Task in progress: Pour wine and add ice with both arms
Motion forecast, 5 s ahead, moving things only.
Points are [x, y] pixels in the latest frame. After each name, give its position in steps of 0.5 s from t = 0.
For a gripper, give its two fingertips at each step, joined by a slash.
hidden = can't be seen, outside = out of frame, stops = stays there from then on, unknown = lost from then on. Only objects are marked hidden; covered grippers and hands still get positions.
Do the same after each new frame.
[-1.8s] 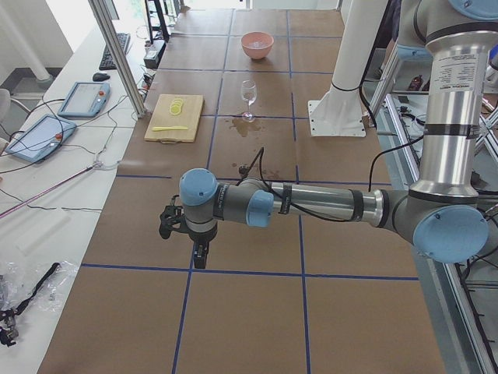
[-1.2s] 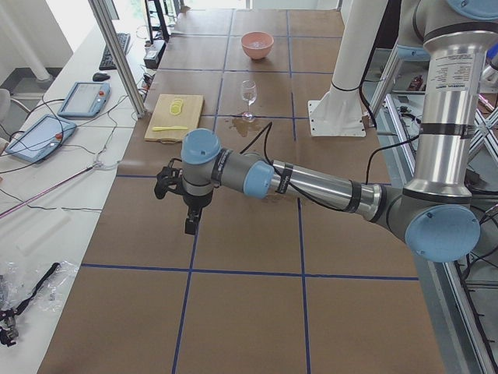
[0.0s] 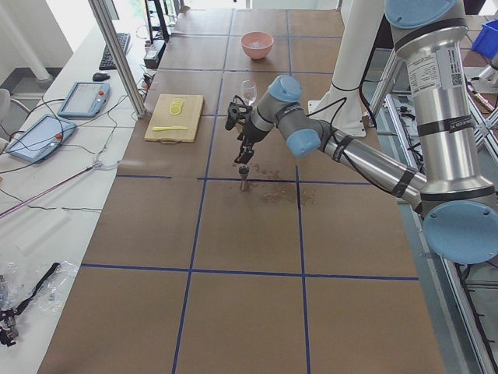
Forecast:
robot's left gripper: [238, 163]/[240, 142] [256, 169]/[255, 149] [267, 173]/[264, 155] [262, 182]/[260, 165] [253, 184]/[251, 168] [249, 185]/[247, 169] [247, 186]/[245, 171] [246, 187]/[244, 173] [244, 187]/[242, 173] [242, 186]/[240, 173] [240, 186]/[239, 176]

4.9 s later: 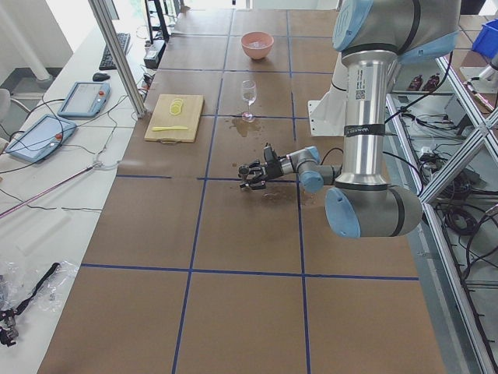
steel jigger: [244, 178] [240, 172] [237, 166] [233, 144] [229, 123] [229, 105] [236, 94] [241, 88] stops
robot's left gripper: [240, 187]/[239, 176] [238, 183]/[238, 179] [232, 171]/[231, 167] [224, 154]/[223, 150] [221, 130]/[221, 126] [220, 109]/[221, 105] [228, 94]/[229, 92] [237, 93]/[238, 91] [238, 91]/[240, 90] [237, 87]/[239, 88] [237, 87]/[238, 89]

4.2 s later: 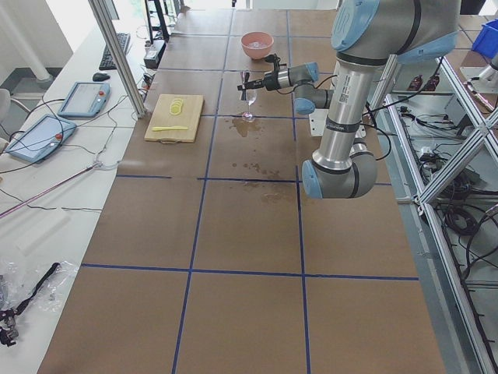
steel jigger: [244, 86] [244, 85] [243, 85] [243, 84] [244, 81] [244, 80] [245, 79] [246, 77] [246, 82] [246, 92] [246, 103]
robot's left gripper: [238, 89]/[240, 89] [237, 87]/[239, 88] [236, 87]/[238, 89] [236, 86]/[238, 89] [238, 84]/[239, 87] [238, 83]/[240, 86] [239, 81]/[241, 85] [240, 79]/[241, 82] [240, 82]/[241, 84] [239, 86]/[241, 87] [239, 112]/[241, 112]
robot's right gripper: [235, 10]/[236, 5] [236, 10]/[238, 5] [244, 14]/[246, 10] [247, 17]/[249, 13] [247, 18]/[250, 14] [248, 18]/[250, 15] [248, 20]/[251, 16] [249, 24]/[252, 20] [250, 31]/[253, 26] [252, 36]/[254, 30] [254, 39]/[255, 32]

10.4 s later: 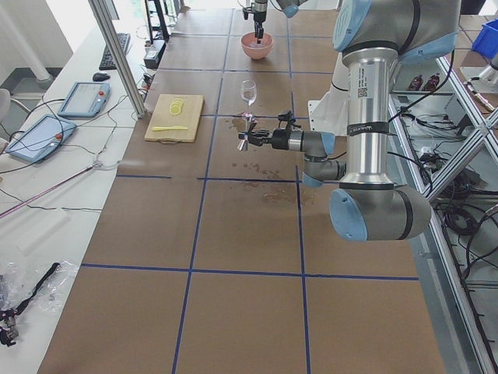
steel jigger: [246, 136] [246, 136] [246, 136] [246, 136] [246, 136] [246, 136] [246, 136] [246, 137] [246, 137] [247, 142] [250, 151]
robot's left gripper: [239, 136]/[240, 135] [239, 137]/[240, 135] [239, 137]/[240, 135] [239, 137]/[241, 135] [239, 137]/[241, 135] [239, 137]/[241, 135] [239, 137]/[241, 136] [239, 137]/[241, 136] [239, 138]/[241, 136] [239, 143]/[241, 141] [240, 158]/[242, 155]
robot's right gripper: [259, 46]/[257, 41] [255, 47]/[253, 40] [255, 47]/[255, 40] [255, 48]/[256, 41] [254, 49]/[255, 43] [254, 49]/[255, 44] [253, 48]/[255, 44] [254, 48]/[255, 45] [254, 47]/[254, 44] [252, 40]/[252, 38] [250, 36]/[251, 34]

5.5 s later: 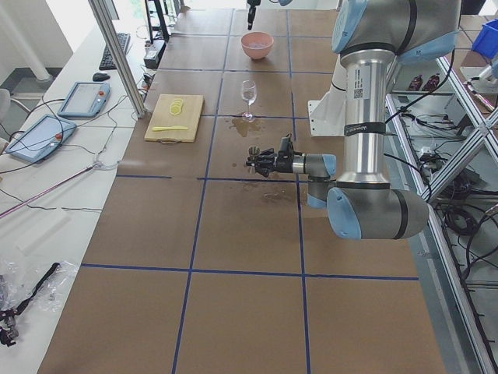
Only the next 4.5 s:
steel jigger: [253, 160] [253, 165] [254, 169] [253, 172] [253, 174] stops
robot's left gripper: [247, 163]/[248, 160] [249, 168]/[250, 163] [248, 172]/[249, 168] [247, 176]/[248, 172] [247, 177]/[248, 173] [247, 178]/[248, 174] [247, 179]/[249, 172] [247, 183]/[251, 168] [249, 183]/[254, 168] [251, 181]/[257, 166]

